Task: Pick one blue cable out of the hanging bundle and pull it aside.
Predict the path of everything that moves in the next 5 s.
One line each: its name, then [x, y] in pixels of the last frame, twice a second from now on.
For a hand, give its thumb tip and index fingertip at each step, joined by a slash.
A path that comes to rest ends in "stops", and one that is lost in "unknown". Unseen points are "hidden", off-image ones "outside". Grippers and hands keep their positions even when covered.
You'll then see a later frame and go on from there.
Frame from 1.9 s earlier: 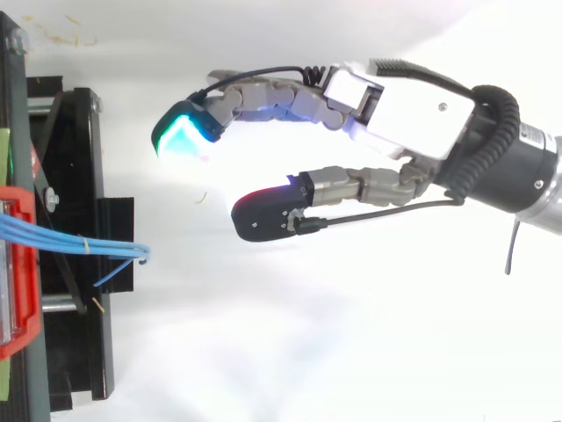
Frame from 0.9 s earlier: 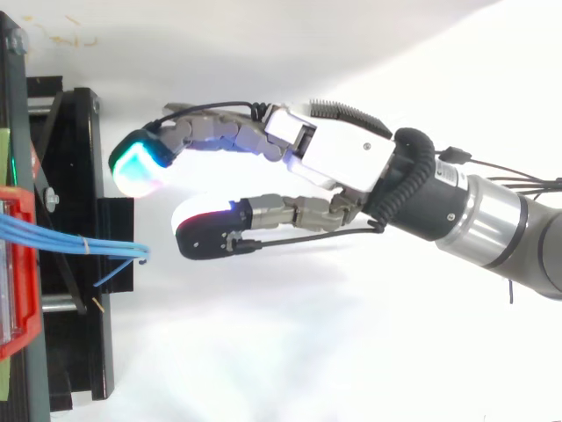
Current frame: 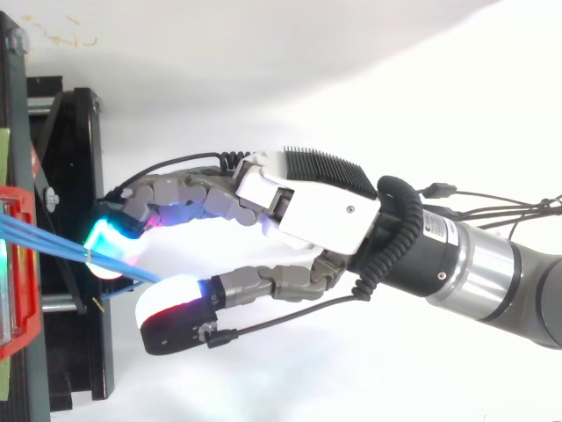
blue cable: [79, 250] [81, 255] [77, 258] [76, 265] [78, 266] [86, 260] [90, 258] [91, 259] [90, 259] [92, 258] [92, 264]
blue cable: [79, 254] [80, 259] [76, 263] [74, 269] [76, 271] [84, 265] [88, 263] [89, 264] [89, 264] [90, 264] [90, 269]
blue cable: [76, 258] [76, 263] [73, 268] [71, 274] [71, 277] [77, 275] [79, 275] [80, 275] [79, 276] [80, 277] [79, 281]
robot hand with glowing fingertips: [145, 302]/[107, 267] [125, 317]/[102, 286] [94, 317]/[79, 296] [98, 313]/[80, 304] [108, 314]/[85, 309] [126, 325]/[96, 310] [135, 328]/[100, 309] [138, 326]/[99, 308] [132, 312]/[99, 307] [130, 310]/[107, 308] [135, 328]/[106, 318]

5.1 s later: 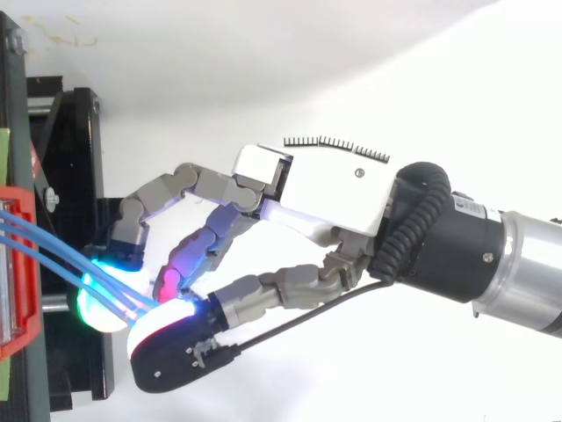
blue cable: [92, 266] [93, 267] [96, 274] [98, 268] [100, 266] [106, 261] [110, 257] [115, 254] [118, 247] [120, 239] [125, 227]
blue cable: [90, 270] [91, 272] [93, 278] [95, 273] [96, 274] [102, 268] [106, 264] [111, 260] [113, 254] [115, 247] [121, 236]
blue cable: [78, 282] [78, 285] [78, 291] [79, 290] [80, 289] [81, 281] [82, 279] [83, 274] [83, 268] [83, 261] [80, 258]
robot hand with glowing fingertips: [136, 331]/[105, 321] [131, 317]/[107, 324] [139, 334]/[114, 332] [133, 309]/[117, 330] [139, 313]/[121, 327] [149, 313]/[125, 321] [151, 305]/[132, 319] [168, 322]/[131, 315] [171, 312]/[134, 306] [169, 293]/[138, 295] [174, 274]/[147, 280]

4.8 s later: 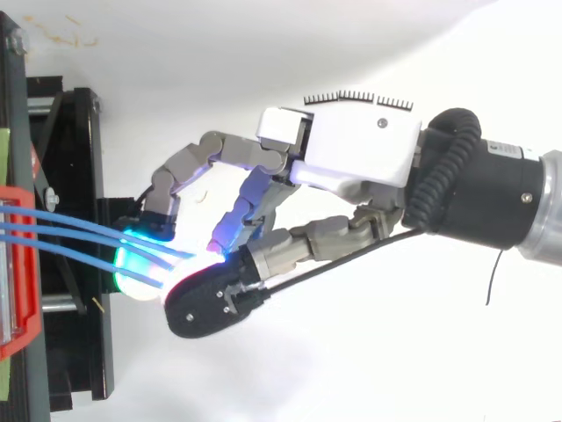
blue cable: [121, 235] [131, 216] [140, 198] [145, 171] [150, 143] [153, 139] [147, 166] [142, 197] [139, 229] [137, 260] [136, 270]
blue cable: [117, 244] [127, 225] [137, 207] [142, 189] [147, 171] [149, 173] [142, 196] [138, 222] [135, 249] [132, 275] [131, 275]
blue cable: [83, 258] [74, 258] [65, 259] [72, 259] [79, 259] [78, 259] [77, 259] [77, 258] stops
robot hand with glowing fingertips: [169, 282]/[140, 289] [182, 261]/[158, 266] [195, 240]/[175, 244] [189, 190]/[176, 203] [184, 139]/[178, 162] [195, 128]/[186, 126] [181, 160]/[169, 150] [177, 199]/[167, 191] [177, 238]/[171, 233] [177, 277]/[175, 276] [177, 284]/[174, 283]

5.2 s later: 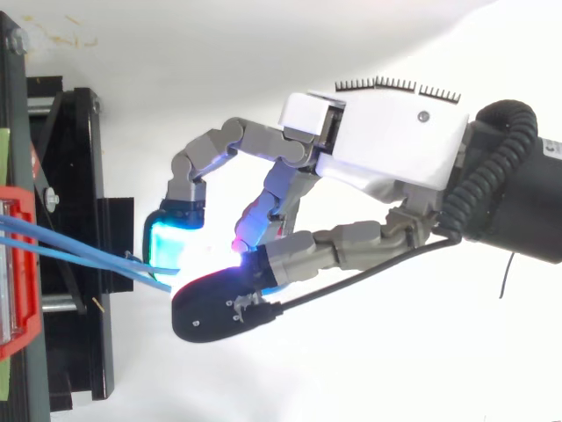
blue cable: [135, 274] [137, 275] [144, 259] [151, 244] [158, 228] [154, 266] [145, 277] [128, 297] stops
blue cable: [130, 275] [130, 272] [120, 263] [110, 255] [100, 246] [90, 239] [95, 247] [90, 246] stops
robot hand with glowing fingertips: [177, 286]/[173, 284] [179, 298]/[172, 295] [203, 280]/[195, 276] [227, 262]/[218, 257] [251, 244]/[241, 237] [242, 302]/[228, 301] [246, 317]/[226, 324] [210, 355]/[178, 363] stops

